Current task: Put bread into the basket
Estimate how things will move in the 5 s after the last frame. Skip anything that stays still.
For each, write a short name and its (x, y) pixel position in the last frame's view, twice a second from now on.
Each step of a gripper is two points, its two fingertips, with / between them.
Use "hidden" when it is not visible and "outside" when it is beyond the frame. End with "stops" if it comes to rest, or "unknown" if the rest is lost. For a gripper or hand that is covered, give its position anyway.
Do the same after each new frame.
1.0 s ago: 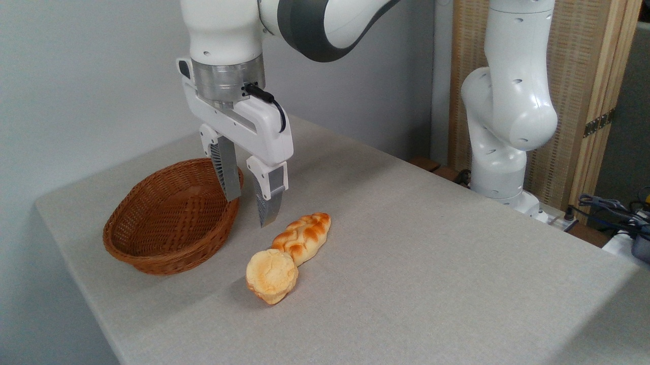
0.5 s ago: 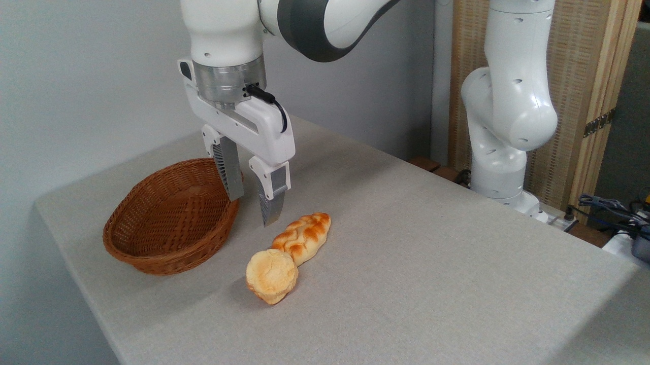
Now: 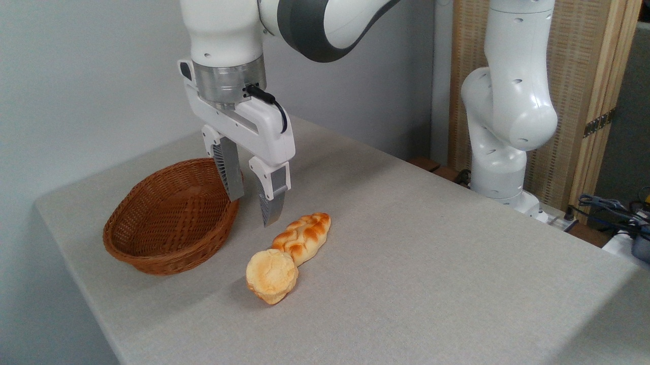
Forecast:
round muffin-shaped bread: (272, 276) (272, 276) (272, 276) (272, 277) (271, 277) (262, 273) (212, 244) (171, 220) (166, 221) stops
robot gripper: (237, 198)/(270, 223) (242, 211)/(276, 236) (249, 237)/(283, 263) (254, 257)/(283, 282) (256, 261)/(280, 283) (250, 259)/(270, 279) (201, 229)/(221, 249) (159, 205)/(183, 225) (148, 207)/(182, 227) (160, 208)/(200, 228) (212, 216)/(245, 241)

